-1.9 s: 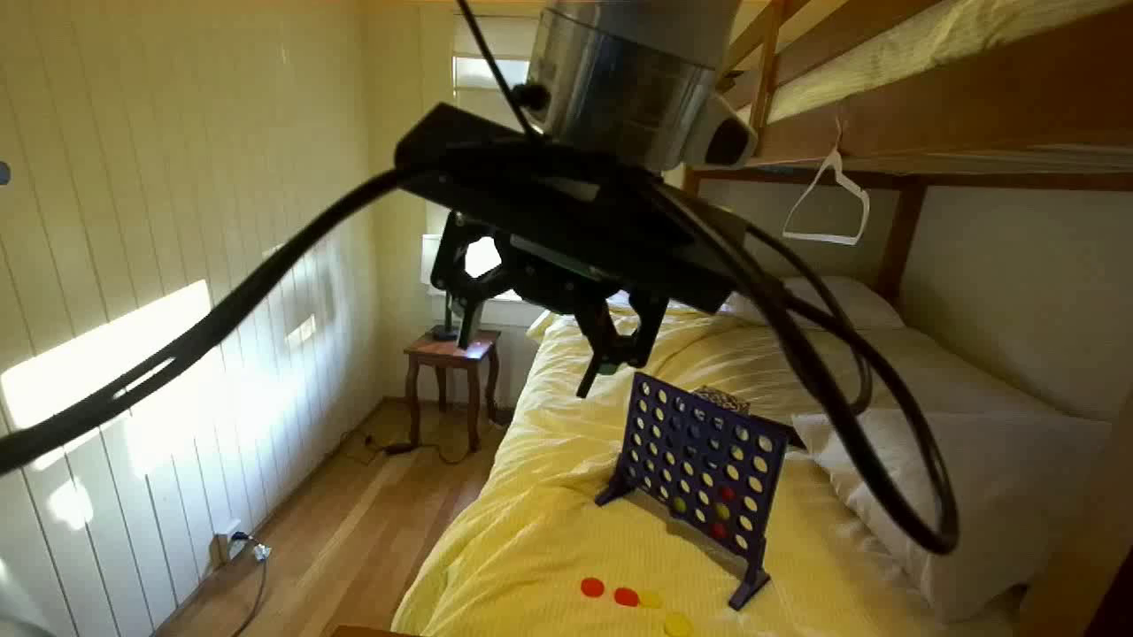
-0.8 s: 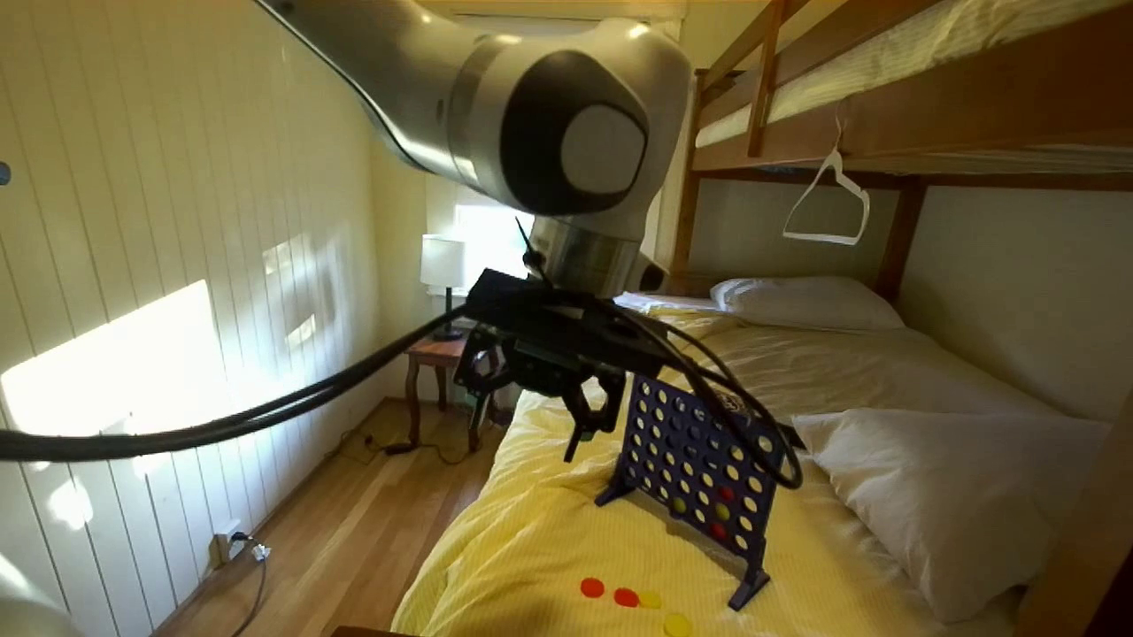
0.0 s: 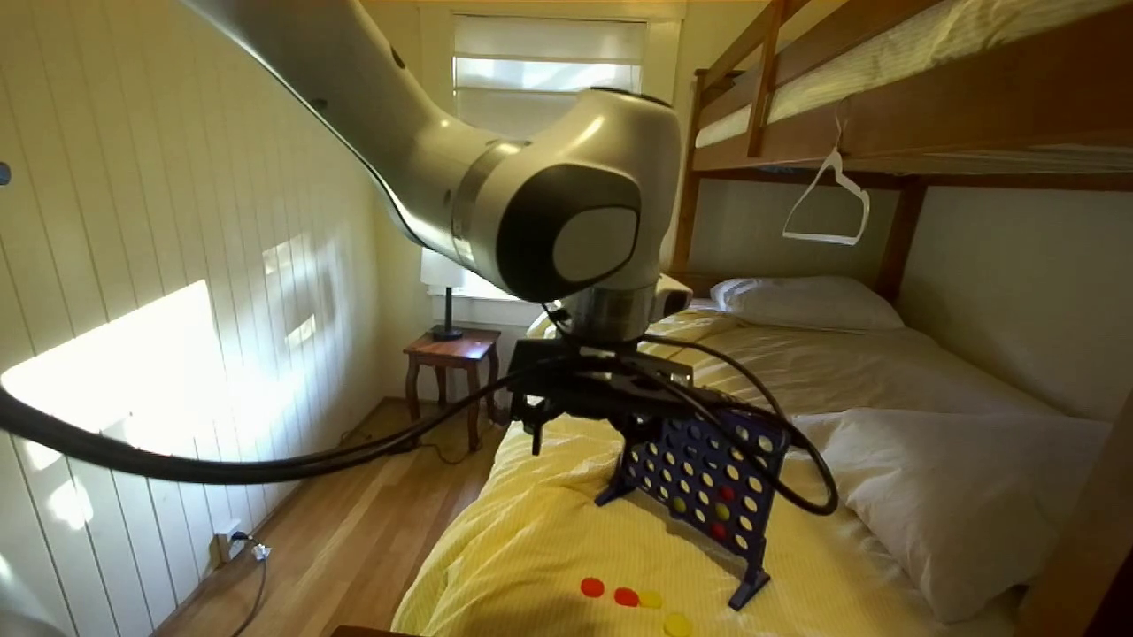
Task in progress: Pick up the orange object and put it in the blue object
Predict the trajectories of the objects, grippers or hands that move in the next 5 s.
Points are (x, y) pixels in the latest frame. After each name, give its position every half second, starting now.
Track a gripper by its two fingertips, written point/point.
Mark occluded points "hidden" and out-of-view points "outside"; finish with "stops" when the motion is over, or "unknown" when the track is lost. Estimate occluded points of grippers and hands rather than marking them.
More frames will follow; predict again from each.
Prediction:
gripper: (623, 463)/(544, 451) (623, 462)/(544, 450) (624, 467)/(545, 452) (619, 504)/(543, 479) (613, 537)/(540, 509) (626, 565)/(555, 538) (641, 566)/(573, 545) (631, 572)/(564, 550) (617, 583)/(553, 564) (624, 591)/(564, 574) (618, 586)/(568, 571)

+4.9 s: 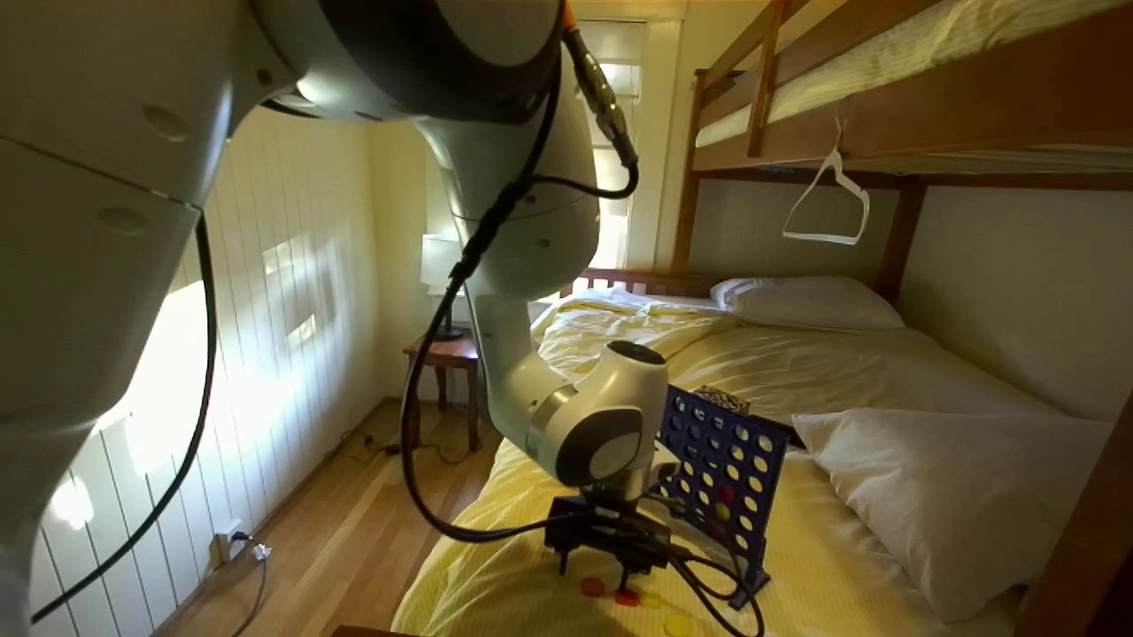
gripper: (621, 585)/(566, 570) (605, 586)/(582, 580) (603, 586)/(588, 582) (603, 575)/(602, 575) (624, 578)/(593, 570) (629, 580)/(569, 564) (619, 580)/(559, 562) (611, 585)/(552, 564) (609, 588)/(559, 570) (614, 592)/(560, 572) (605, 592)/(568, 578)

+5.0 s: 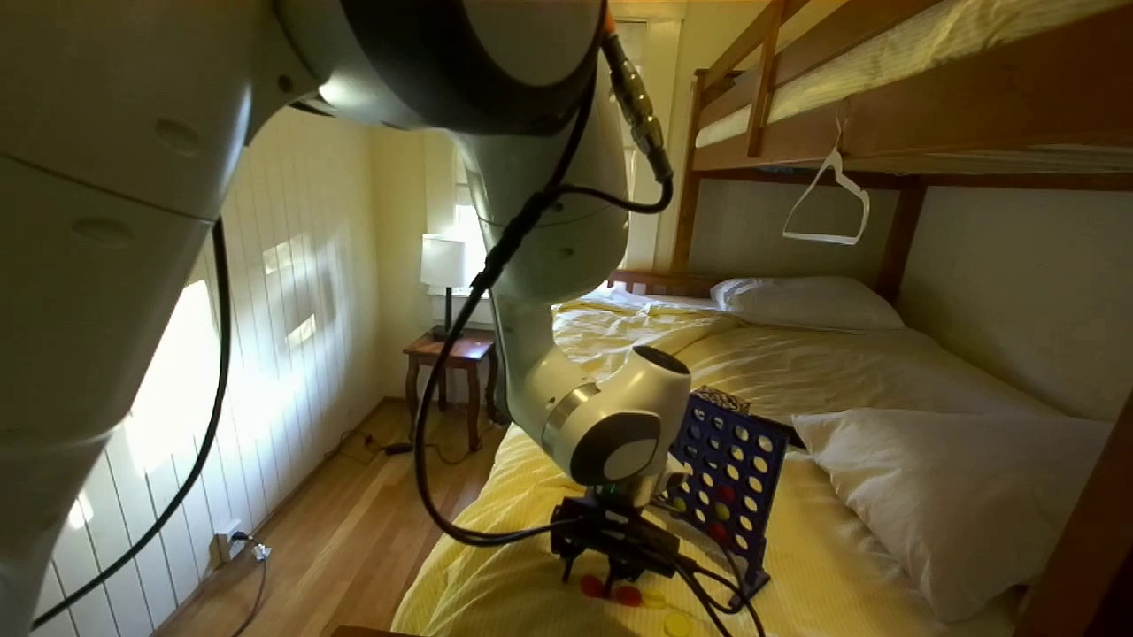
red-orange game disc: (591, 586) (590, 584) (589, 585) (589, 585) (595, 579) (606, 565) (625, 539) (655, 493) (687, 467) (706, 469) (712, 469)
gripper: (605, 592)/(568, 578) (607, 592)/(567, 577) (607, 591)/(568, 576) (609, 588)/(570, 574) (601, 586)/(578, 578) (605, 582)/(583, 575) (641, 531)/(619, 526) (666, 459)/(644, 457) (702, 456)/(677, 453) (724, 455)/(699, 451) (723, 455)/(697, 450)

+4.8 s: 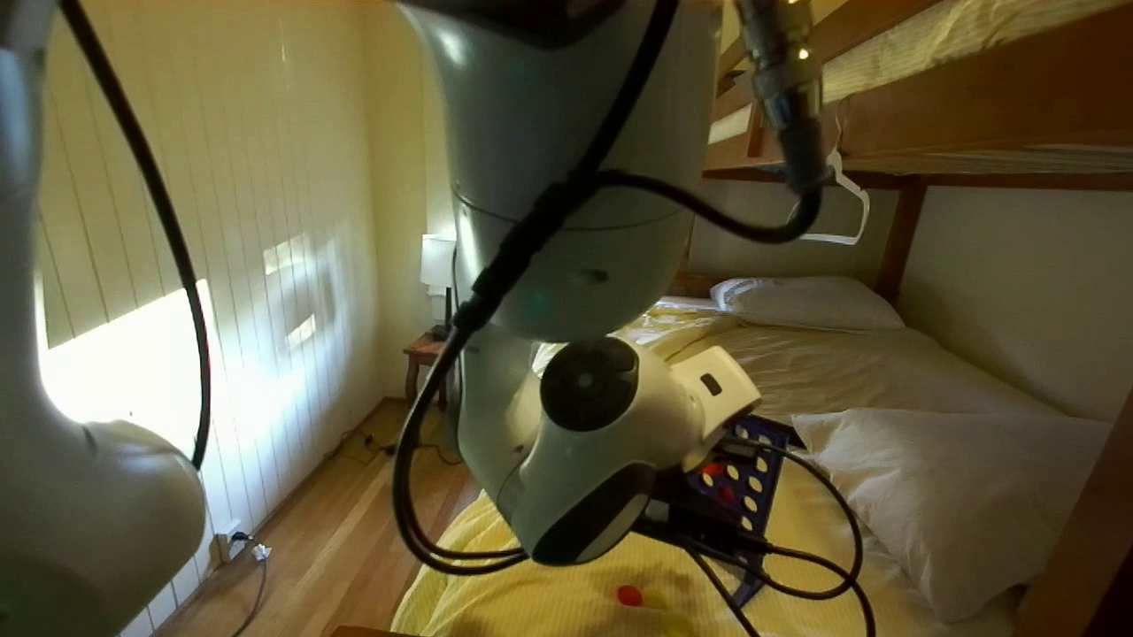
gripper: (723, 455)/(698, 450) (728, 459)/(703, 453) (740, 446)/(714, 441) (745, 428)/(720, 424) (752, 418)/(726, 413) (754, 399)/(729, 395) (755, 392)/(731, 388) (759, 394)/(735, 391) stops

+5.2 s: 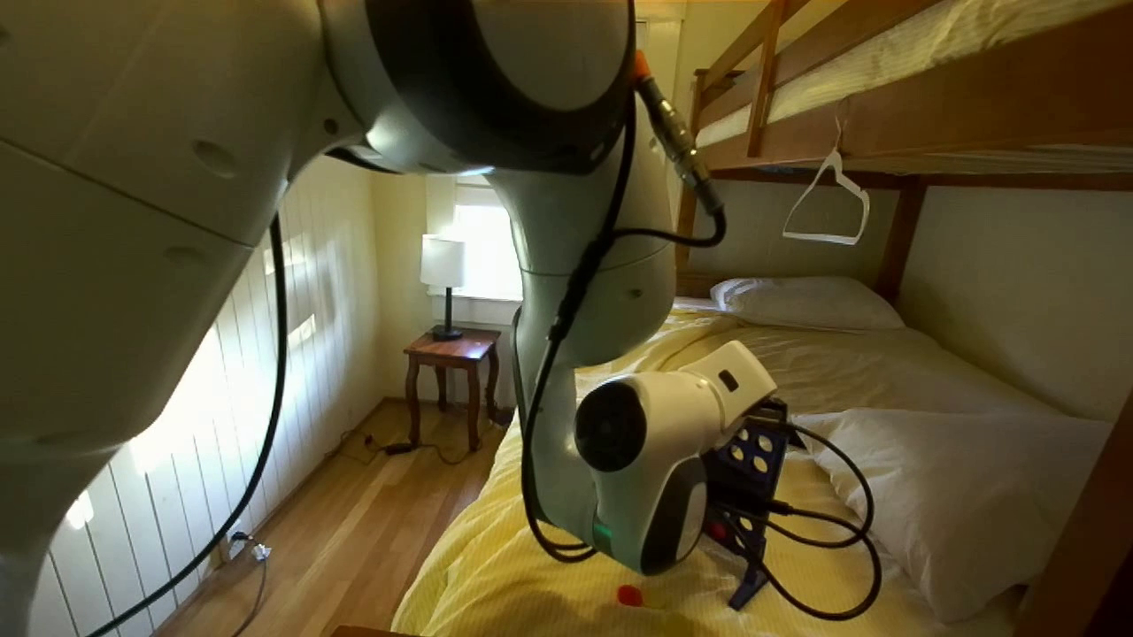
gripper: (760, 402)/(736, 398) (760, 403)/(736, 399) (757, 404)/(734, 400) (756, 404)/(733, 400) (756, 408)/(733, 404) (755, 408)/(732, 404) (772, 414)/(722, 404) (779, 415)/(717, 403) (778, 407)/(717, 395) (758, 406)/(694, 395) (756, 448)/(688, 426)

